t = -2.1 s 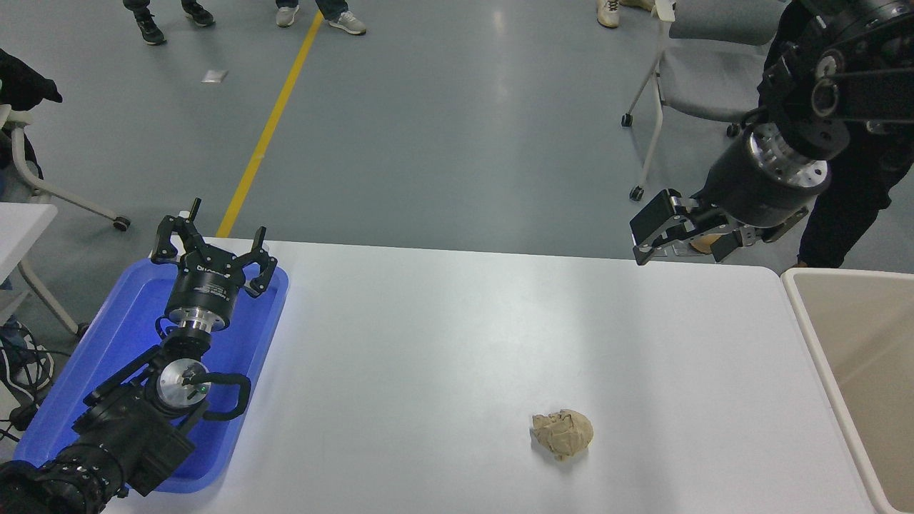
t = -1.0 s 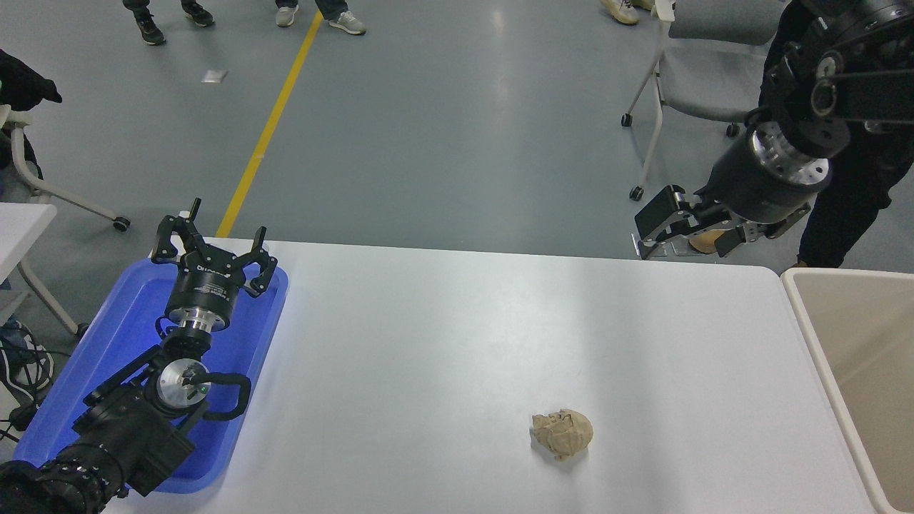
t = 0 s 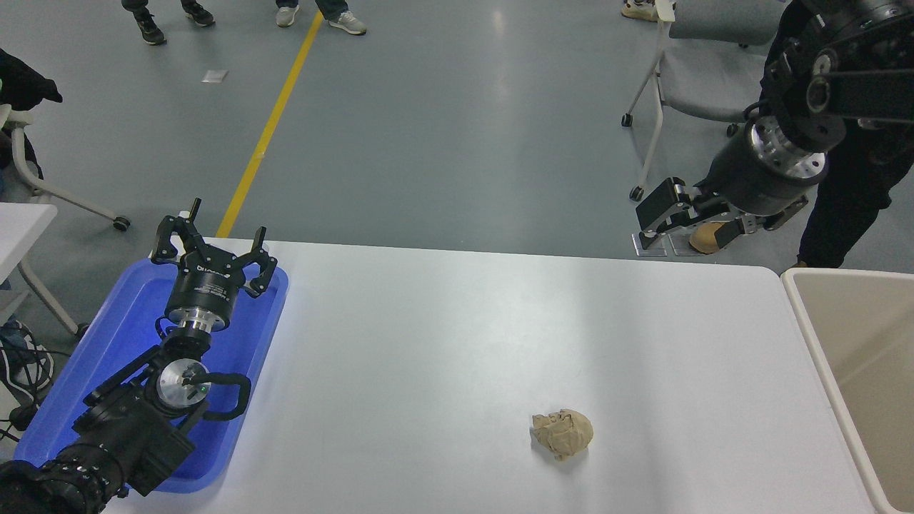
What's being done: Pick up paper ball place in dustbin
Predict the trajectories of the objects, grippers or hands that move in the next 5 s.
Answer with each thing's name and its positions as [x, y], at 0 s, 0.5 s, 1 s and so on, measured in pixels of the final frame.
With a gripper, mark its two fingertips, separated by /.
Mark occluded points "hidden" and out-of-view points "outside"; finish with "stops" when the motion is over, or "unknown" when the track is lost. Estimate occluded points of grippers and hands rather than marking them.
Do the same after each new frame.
crumpled brown paper ball: [563, 434] [563, 434] [563, 434] [563, 434] [563, 434] [563, 434] [563, 434] [563, 435] [565, 435] [578, 415] [609, 357]
robot's right gripper: [648, 238]/[718, 238] [637, 279]/[704, 277] [598, 334]/[659, 329] [575, 384]/[633, 383] [559, 402]/[615, 405] [555, 412]/[610, 420] [543, 416]/[595, 428] [546, 418]/[594, 430] [568, 421]/[577, 422] [579, 408]/[579, 408] [617, 345]/[617, 345]

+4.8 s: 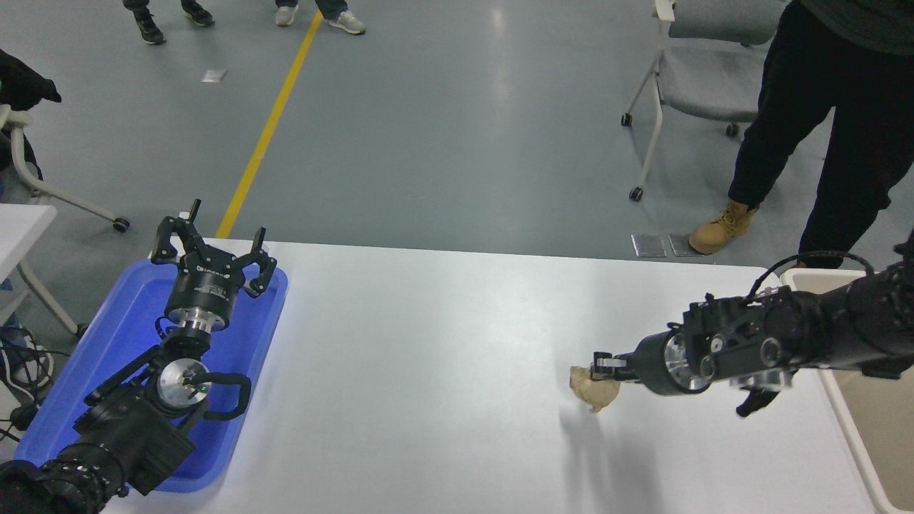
crumpled brown paper ball: [594, 387] [635, 307] [675, 236] [702, 201] [740, 206] [848, 238] hidden hidden hidden hidden [883, 404]
robot's right gripper: [601, 373]/[601, 373] [644, 286]/[644, 286] [686, 212]/[686, 212] [710, 182]/[710, 182] [738, 184]/[738, 184] [876, 207]/[876, 207] outside outside outside outside outside

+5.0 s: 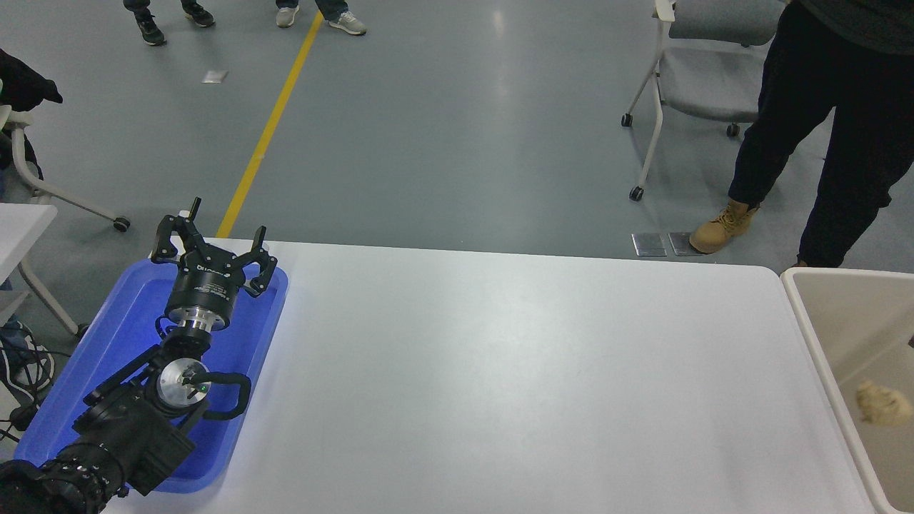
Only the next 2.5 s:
robot's right gripper: outside outside outside outside/[864, 119] [892, 95]/[824, 140] [825, 166]/[768, 203]

